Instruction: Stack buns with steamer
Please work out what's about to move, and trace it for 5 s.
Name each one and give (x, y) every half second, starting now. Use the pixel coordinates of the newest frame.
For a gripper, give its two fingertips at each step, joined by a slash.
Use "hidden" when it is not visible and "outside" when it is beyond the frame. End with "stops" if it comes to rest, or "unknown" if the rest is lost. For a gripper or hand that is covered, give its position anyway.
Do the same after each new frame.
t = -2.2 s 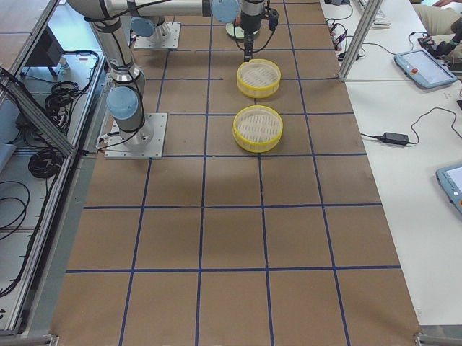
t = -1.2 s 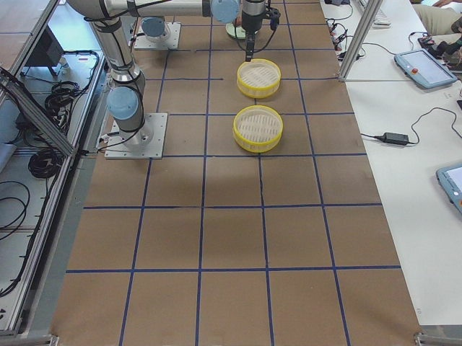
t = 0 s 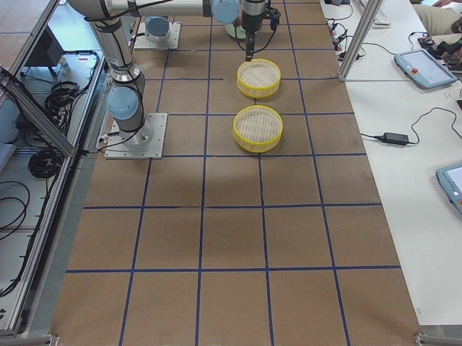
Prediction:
robot's left gripper: (247, 22)/(246, 30) (246, 25)/(246, 31) (253, 23)/(253, 24) (264, 30)/(264, 31) (260, 57)/(260, 58) (257, 64)/(258, 67) (257, 61)/(261, 67) (260, 55)/(263, 62) (267, 38)/(269, 47) (267, 17)/(269, 25) (262, 8)/(263, 16)
robot's right gripper: (248, 46)/(248, 61) (249, 46)/(249, 60) (249, 46)/(249, 60) (250, 46)/(250, 60) (249, 49)/(248, 63) (247, 70)/(246, 84) (251, 111)/(250, 128) (258, 128)/(260, 145) (259, 135)/(261, 151) (254, 138)/(256, 150) (255, 144)/(255, 146)

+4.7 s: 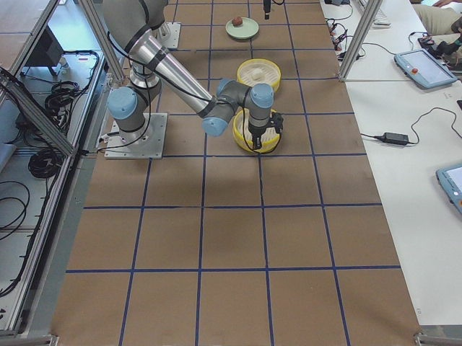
yellow steamer basket: (258, 129) (257, 128) (256, 125) (261, 96) (261, 88) (261, 80) (261, 72) stops
robot's left gripper: (265, 12)/(267, 20) (261, 7)/(261, 15) (252, 6)/(252, 13) (247, 11)/(246, 18) (240, 14)/(240, 22) (238, 17)/(238, 24) (238, 20)/(238, 22) (244, 18)/(244, 18) (255, 12)/(255, 13) stops
robot's right gripper: (254, 141)/(256, 149) (256, 144)/(256, 146) (260, 141)/(260, 142) (262, 113)/(262, 114) (260, 86)/(260, 87) (258, 83)/(258, 85) (257, 82)/(257, 83) stops

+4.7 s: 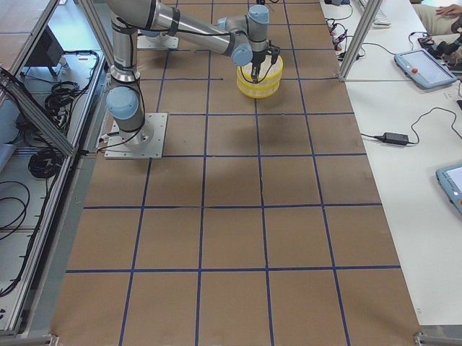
brown bun: hidden hidden hidden hidden hidden hidden hidden (256, 58) (256, 68) stops
robot's left gripper: (257, 14)/(258, 14) (257, 14)/(257, 15) (257, 14)/(257, 15) (257, 14)/(257, 15) (258, 13)/(259, 14) (263, 16)/(263, 17) (257, 36)/(258, 37) (255, 56)/(256, 57) (255, 49)/(259, 56) (255, 10)/(257, 18) outside
robot's right gripper: (256, 81)/(255, 83) (256, 80)/(256, 81) (255, 80)/(255, 81) (256, 80)/(255, 81) (257, 76)/(255, 82) (257, 61)/(254, 74) (253, 56)/(250, 70) (253, 52)/(250, 67) stops

